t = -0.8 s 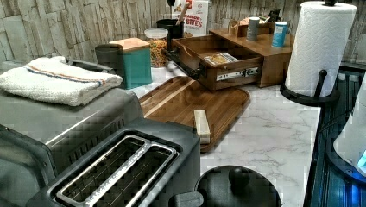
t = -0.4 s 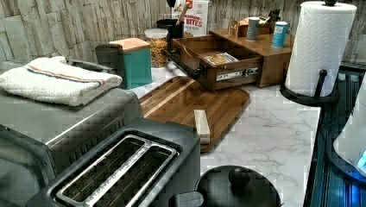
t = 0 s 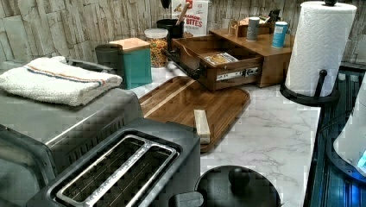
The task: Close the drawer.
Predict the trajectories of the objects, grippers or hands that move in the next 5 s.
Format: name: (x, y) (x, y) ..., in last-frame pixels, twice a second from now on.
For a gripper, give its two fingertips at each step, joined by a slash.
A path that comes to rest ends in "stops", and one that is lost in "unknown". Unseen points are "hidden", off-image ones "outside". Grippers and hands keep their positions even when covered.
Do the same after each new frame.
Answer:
wooden drawer with black handle: (216, 61) (216, 61) (216, 61) (216, 61) (216, 61) (216, 61) (220, 61) (228, 59) (241, 57) (247, 55) (248, 55)
black robot gripper: (165, 7)/(167, 8) (162, 32)/(164, 33) (162, 54)/(165, 55) (164, 63)/(166, 65) (168, 66)/(170, 67) (170, 67)/(173, 69) (173, 62)/(176, 64) (186, 56)/(189, 57) (203, 53)/(206, 55) (213, 51)/(216, 53) (221, 47)/(223, 49)

